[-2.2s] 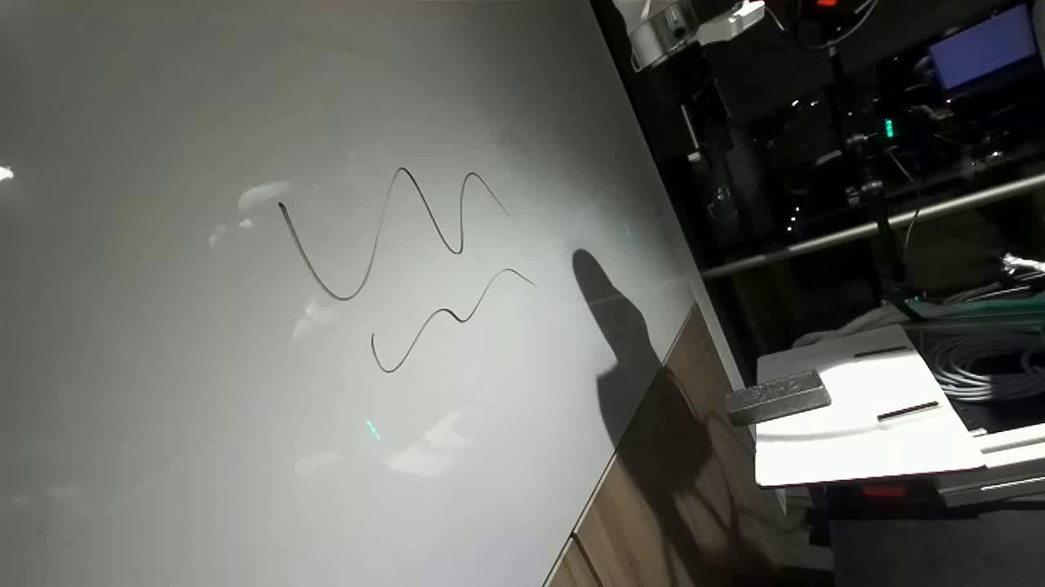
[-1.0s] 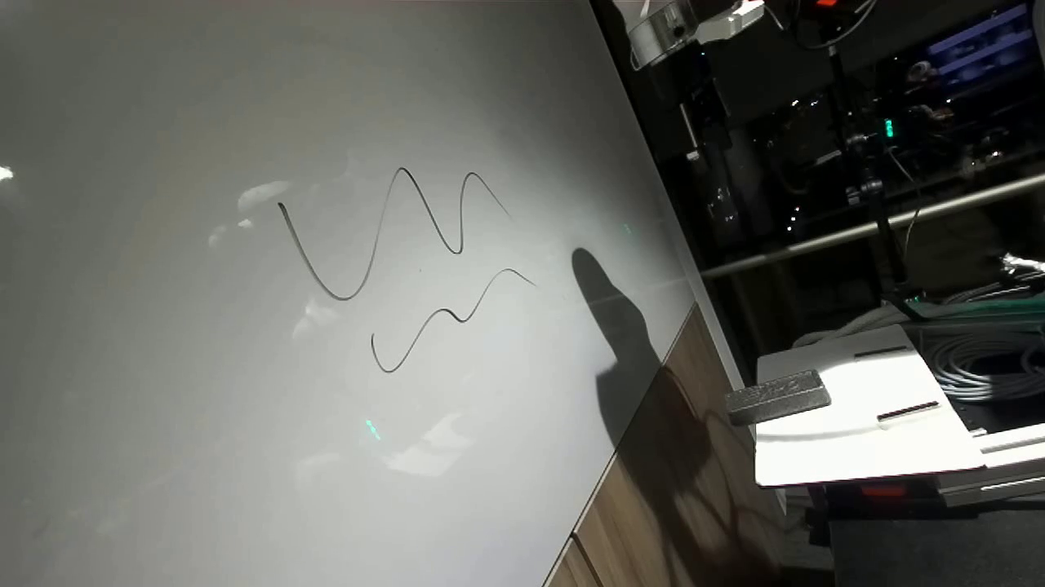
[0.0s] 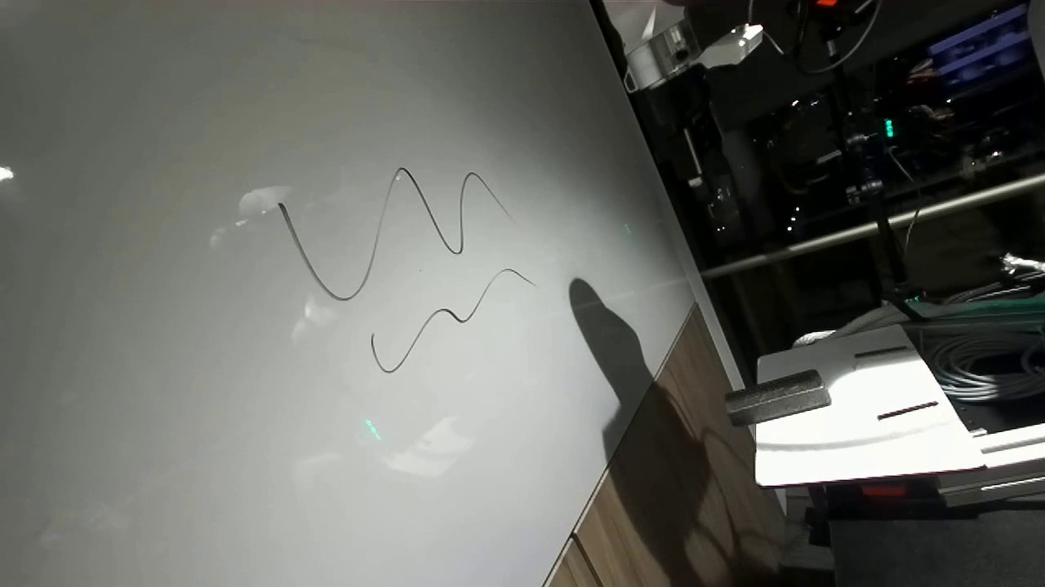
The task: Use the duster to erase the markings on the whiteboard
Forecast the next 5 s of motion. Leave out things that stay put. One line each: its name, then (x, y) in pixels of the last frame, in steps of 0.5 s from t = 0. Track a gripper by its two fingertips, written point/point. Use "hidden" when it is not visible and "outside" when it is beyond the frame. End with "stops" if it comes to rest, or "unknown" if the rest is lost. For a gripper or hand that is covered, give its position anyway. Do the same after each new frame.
black whiteboard duster: (777, 398) (777, 398) (777, 398) (777, 398) (777, 398) (777, 398) (777, 398) (777, 398) (777, 398) (774, 399) (739, 383)
gripper: (719, 175)/(707, 198) (725, 235)/(724, 264) (738, 283)/(742, 315) (765, 319)/(771, 354) (782, 342)/(791, 379) (796, 357)/(806, 395) (793, 357)/(804, 395) (783, 358)/(795, 397) (784, 365)/(797, 404) (785, 384)/(793, 408) (764, 382)/(771, 406)

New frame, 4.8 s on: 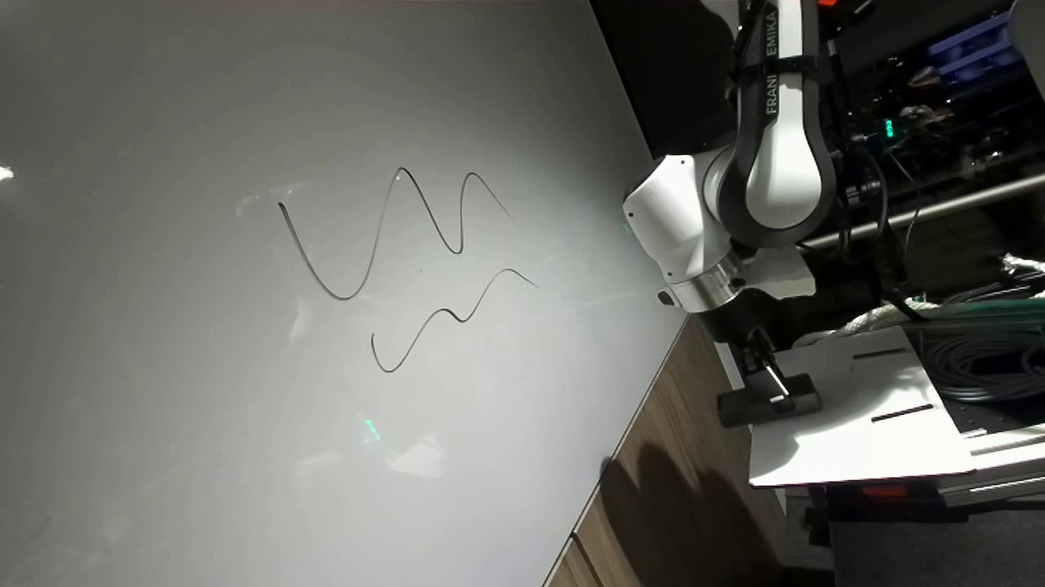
black whiteboard duster: (767, 401) (697, 357) (574, 262) (453, 199) (362, 202) (303, 234) (288, 252) (340, 248) (392, 221) (444, 195) (503, 166)
gripper: (778, 386)/(786, 408) (713, 347)/(720, 371) (583, 236)/(580, 262) (482, 182)/(469, 210) (388, 199)/(368, 227) (323, 246)/(296, 276) (316, 257)/(290, 287) (373, 251)/(355, 279) (420, 228)/(405, 254) (463, 198)/(449, 221) (520, 168)/(507, 188)

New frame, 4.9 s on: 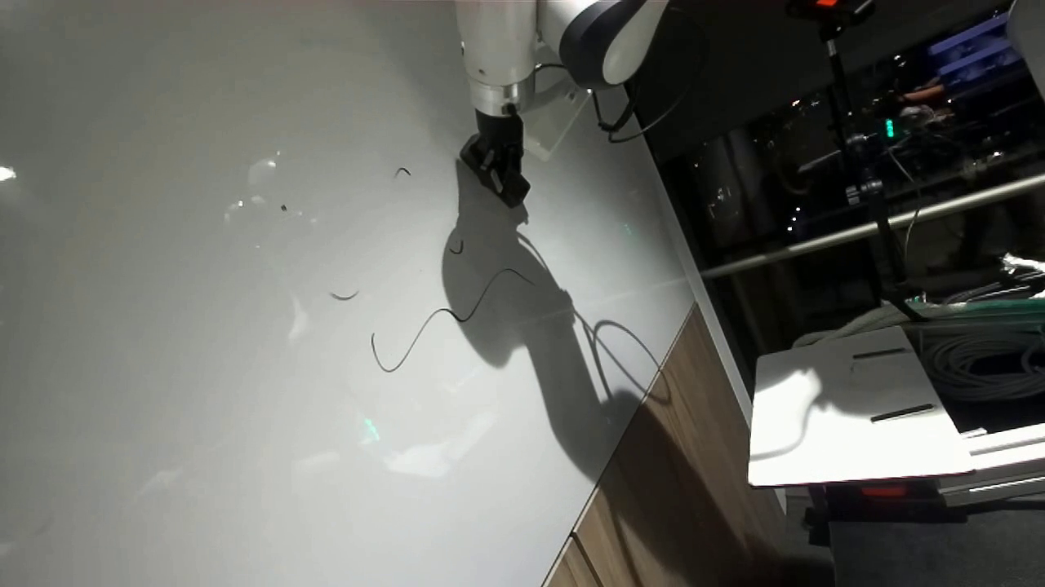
black whiteboard duster: (495, 170) (535, 154) (513, 164) (440, 178) (345, 183) (281, 214) (293, 209) (363, 183) (438, 160) (503, 172) (533, 183)
gripper: (512, 172)/(499, 192) (555, 150)/(542, 167) (536, 166)/(522, 184) (460, 184)/(444, 205) (373, 186)/(354, 211) (302, 220)/(278, 250) (322, 219)/(303, 248) (394, 182)/(381, 208) (459, 159)/(448, 182) (518, 171)/(508, 192) (552, 187)/(543, 205)

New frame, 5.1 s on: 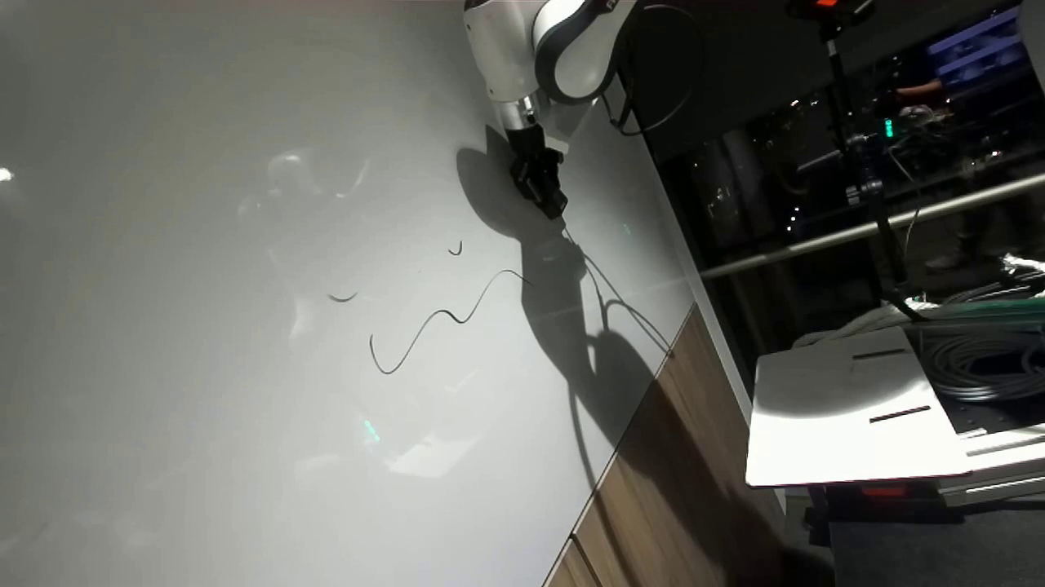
black whiteboard duster: (539, 186) (507, 206) (475, 225) (432, 264) (384, 317) (353, 358) (358, 359) (396, 347) (456, 314) (508, 277) (558, 246)
gripper: (552, 188)/(542, 206) (537, 200)/(528, 219) (499, 220)/(490, 241) (454, 261)/(446, 287) (409, 311)/(399, 343) (384, 345)/(375, 381) (386, 344)/(378, 380) (421, 335)/(415, 369) (475, 307)/(471, 336) (523, 269)/(519, 294) (571, 241)/(565, 262)

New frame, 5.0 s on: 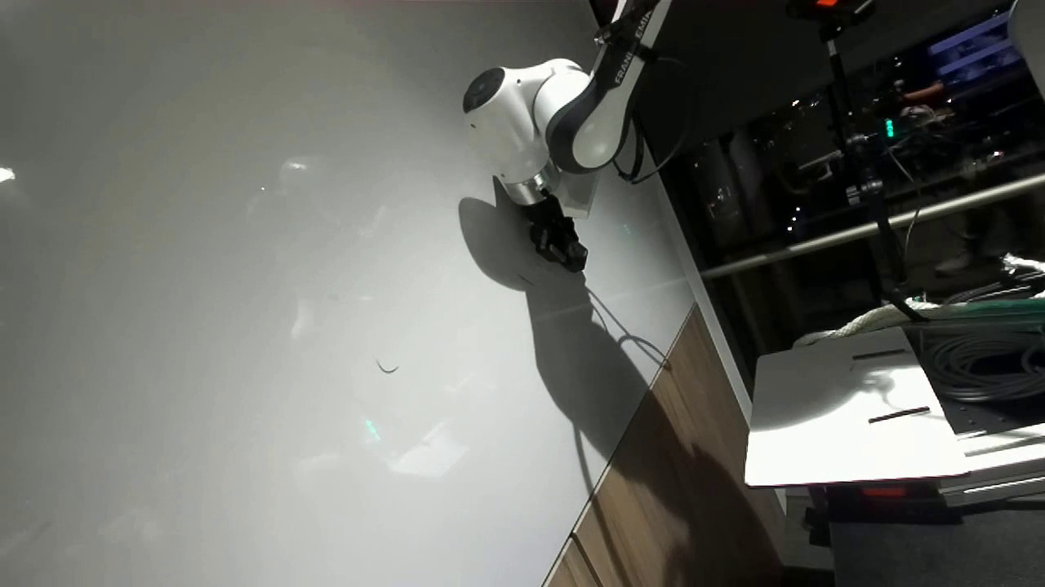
black whiteboard duster: (558, 246) (546, 258) (518, 258) (475, 248) (423, 258) (387, 303) (371, 374) (383, 337) (444, 290) (550, 286) (643, 295)
gripper: (571, 241)/(565, 262) (561, 255)/(554, 275) (533, 258)/(525, 279) (492, 248)/(483, 270) (445, 245)/(433, 268) (411, 311)/(398, 340) (398, 367)/(388, 403) (408, 327)/(401, 360) (460, 275)/(454, 304) (569, 278)/(566, 302) (661, 284)/(660, 309)

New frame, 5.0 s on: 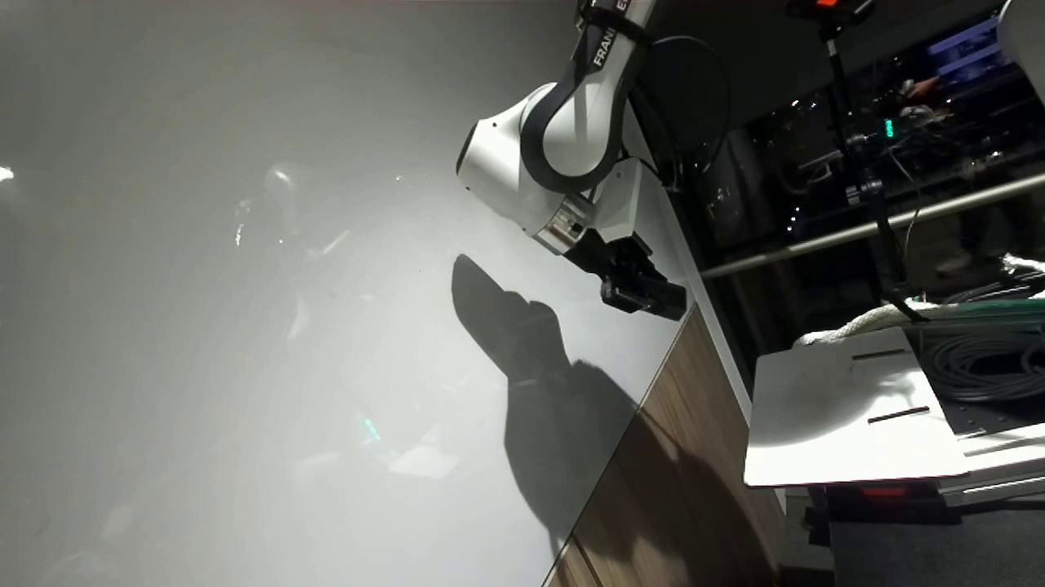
black whiteboard duster: (643, 295) (710, 329) (768, 359) (770, 364) (774, 376) (778, 390) (781, 400) stops
gripper: (661, 284)/(660, 309) (743, 315)/(743, 340) (792, 347)/(793, 372) (791, 352)/(793, 374) (797, 356)/(799, 377) (799, 360)/(803, 382) (790, 353)/(796, 387) (778, 358)/(784, 392) (748, 358)/(765, 397) (761, 365)/(782, 405) (763, 379)/(777, 408)

